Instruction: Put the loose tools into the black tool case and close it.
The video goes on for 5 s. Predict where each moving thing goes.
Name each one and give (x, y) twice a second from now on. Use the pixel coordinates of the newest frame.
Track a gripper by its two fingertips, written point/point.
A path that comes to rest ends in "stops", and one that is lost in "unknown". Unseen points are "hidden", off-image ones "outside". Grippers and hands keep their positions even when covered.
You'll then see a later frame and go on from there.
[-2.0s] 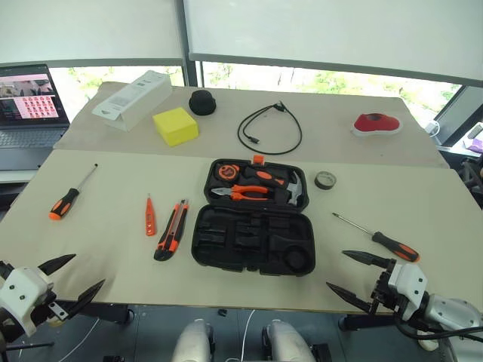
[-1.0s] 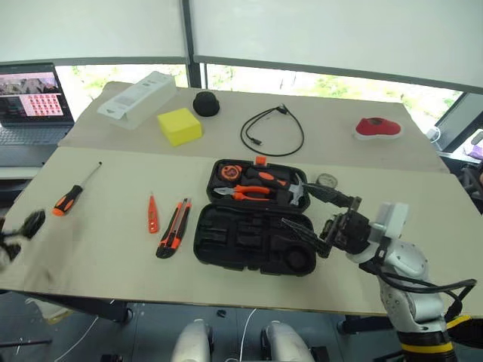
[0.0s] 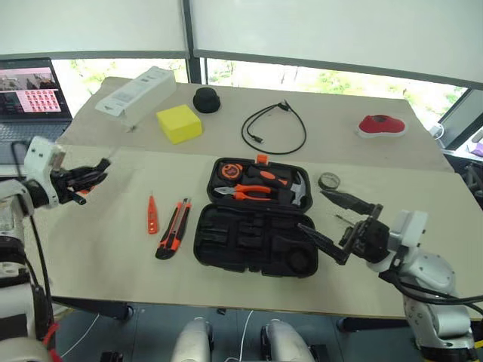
orange-black flathead screwdriver: (103, 164) (176, 189) (249, 213) (254, 214) (255, 214) (255, 215) stops
orange-black Phillips screwdriver: (380, 238) (380, 238) (380, 238) (380, 238) (380, 238) (380, 238) (380, 238) (380, 238) (380, 238) (382, 239) (351, 228)
left gripper: (108, 160)/(107, 175) (175, 184)/(174, 195) (243, 207)/(240, 215) (250, 210)/(247, 216) (254, 212)/(252, 217) (239, 204)/(240, 219) (210, 191)/(218, 221) (159, 229)/(168, 265) (211, 219)/(213, 265) (215, 221)/(217, 267) (200, 221)/(206, 263)
right gripper: (320, 192)/(297, 224) (330, 203)/(312, 236) (340, 215)/(327, 247) (341, 218)/(328, 250) (342, 217)/(328, 248) (363, 223)/(343, 251) (396, 233)/(369, 256) (442, 273)/(410, 292) (409, 233)/(393, 257) (395, 240)/(388, 252) (361, 228)/(357, 239)

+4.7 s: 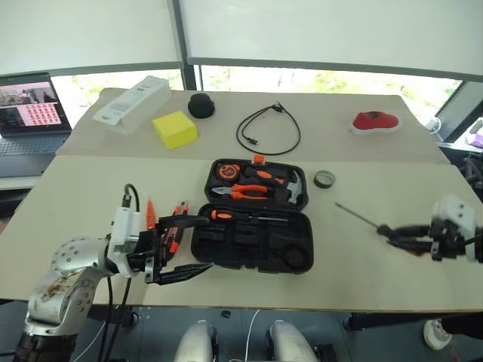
orange-black Phillips screwdriver: (381, 229) (331, 228) (282, 227) (269, 227) (267, 227) (265, 227) (265, 228) (267, 228) stops
orange voltage tester pen: (152, 216) (152, 216) (152, 216) (152, 216) (152, 216) (152, 216) (152, 216) (152, 216) (152, 216) (147, 214) (149, 205)
left gripper: (211, 219)/(214, 264) (192, 222)/(201, 262) (174, 224)/(188, 259) (171, 224)/(186, 259) (171, 225)/(187, 259) (171, 225)/(187, 259) (138, 233)/(159, 259) (66, 261)/(98, 270) (83, 243)/(116, 241) (127, 216)/(146, 222) (150, 206)/(156, 219)
right gripper: (391, 231)/(386, 241) (341, 227)/(338, 237) (291, 223)/(289, 232) (275, 213)/(275, 232) (267, 212)/(268, 229) (259, 221)/(259, 225) (270, 213)/(268, 224) (310, 209)/(302, 234) (316, 195)/(307, 233) (306, 183)/(299, 224) (305, 187)/(299, 228)

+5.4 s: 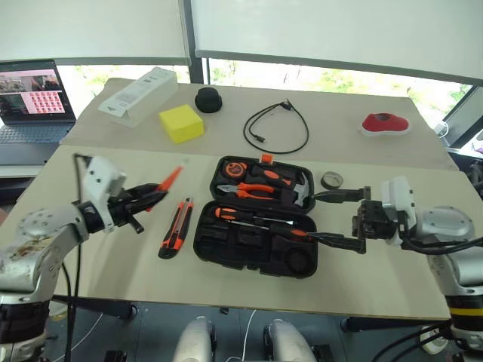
orange voltage tester pen: (163, 188) (229, 231) (233, 229) stops
left gripper: (162, 186)/(168, 192) (228, 223)/(225, 237) (233, 222)/(229, 236) (235, 222)/(229, 238) (238, 200)/(236, 224) (235, 217)/(233, 225) (232, 224)/(231, 230) (203, 223)/(209, 238) (167, 214)/(181, 238) (218, 211)/(220, 221) (236, 221)/(232, 226)
right gripper: (310, 197)/(306, 234) (333, 210)/(325, 247) (334, 221)/(325, 257) (332, 216)/(323, 251) (326, 214)/(317, 250) (321, 209)/(310, 244) (318, 207)/(307, 241) (321, 207)/(310, 239) (331, 204)/(320, 238) (328, 204)/(317, 238) (326, 206)/(315, 240)

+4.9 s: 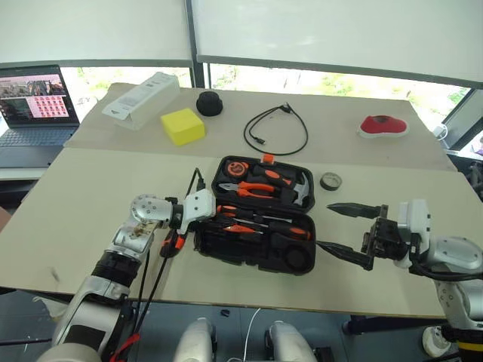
orange-black utility knife: (178, 228) (178, 228) (173, 230) (173, 230) (174, 227) (176, 218) (201, 219) (241, 250) (236, 247) stops
left gripper: (236, 220)/(232, 225) (235, 222)/(232, 228) (128, 235)/(145, 256) (129, 224)/(155, 239) (151, 216)/(174, 229) (167, 210)/(180, 226) (200, 213)/(204, 233) (234, 244)/(235, 262) (232, 241)/(231, 259) (235, 235)/(235, 265) (251, 214)/(240, 243)
right gripper: (326, 207)/(315, 241) (325, 201)/(314, 236) (337, 209)/(325, 243) (320, 204)/(311, 242) (311, 200)/(304, 242) (317, 204)/(310, 245) (328, 210)/(322, 251) (346, 226)/(335, 268) (349, 225)/(336, 267) (349, 223)/(336, 265) (345, 221)/(333, 260)

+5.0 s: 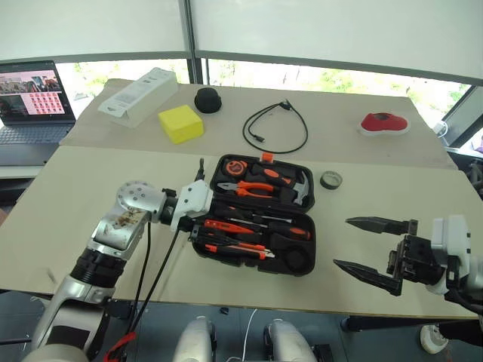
roll of black tape: (331, 181) (331, 181) (331, 181) (331, 181) (331, 181) (331, 181) (331, 181) (330, 180) (322, 186) (303, 202) (291, 232)
left gripper: (251, 214)/(240, 243) (233, 239)/(230, 249) (236, 242)/(233, 248) (245, 238)/(241, 244) (223, 225)/(223, 238) (171, 192)/(182, 220) (188, 184)/(199, 215) (202, 195)/(212, 227) (200, 207)/(208, 242) (199, 226)/(201, 267) (198, 231)/(201, 271)
right gripper: (345, 221)/(333, 260) (346, 221)/(332, 260) (343, 222)/(330, 260) (342, 221)/(329, 259) (363, 229)/(344, 260) (398, 233)/(371, 255) (360, 187)/(341, 211) (330, 174)/(320, 193) (320, 188)/(313, 200) (300, 211)/(296, 220) (292, 235)/(290, 250)

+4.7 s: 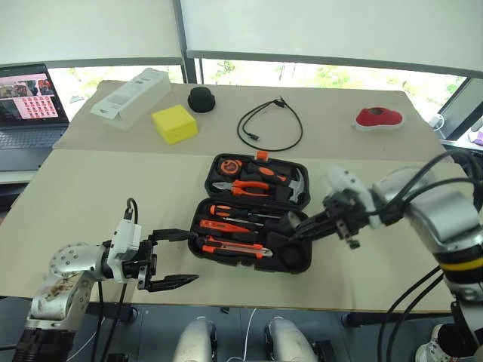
orange-black flathead screwdriver: (249, 216) (249, 216) (249, 216) (249, 216) (249, 216) (249, 230) (248, 232) (248, 232) (247, 231) (246, 231) (239, 233)
orange-black Phillips screwdriver: (267, 227) (267, 227) (267, 227) (268, 227) (269, 227) (268, 241) (267, 243) (267, 243) (267, 242) (266, 241) (258, 244)
orange voltage tester pen: (228, 228) (228, 228) (228, 228) (228, 228) (228, 228) (228, 248) (227, 250) (227, 250) (227, 249) (226, 248) (218, 250)
orange-black utility knife: (234, 249) (234, 249) (234, 249) (234, 249) (234, 249) (237, 270) (237, 273) (237, 273) (236, 272) (236, 269) (227, 272)
roll of black tape: (290, 222) (292, 238) (294, 254) (294, 257) (294, 257) (302, 271) (302, 274) (302, 274) (301, 273) (299, 271) (290, 274)
black tool case: (254, 216) (254, 216) (254, 216) (254, 216) (254, 216) (255, 229) (254, 231) (254, 231) (254, 230) (254, 228) (246, 238)
left gripper: (198, 235)/(199, 276) (197, 229)/(202, 267) (196, 222)/(204, 259) (198, 209)/(205, 229) (211, 200)/(209, 205) (199, 212)/(200, 219) (182, 196)/(194, 205) (186, 184)/(201, 193) (207, 197)/(210, 202) (207, 198)/(209, 202) (188, 206)/(194, 211)
right gripper: (291, 229)/(288, 240) (293, 239)/(290, 257) (294, 249)/(292, 275) (297, 231)/(299, 247) (300, 210)/(300, 216) (305, 216)/(304, 223) (310, 209)/(306, 216) (306, 198)/(304, 203) (298, 198)/(296, 203) (300, 198)/(299, 203) (305, 210)/(299, 215)

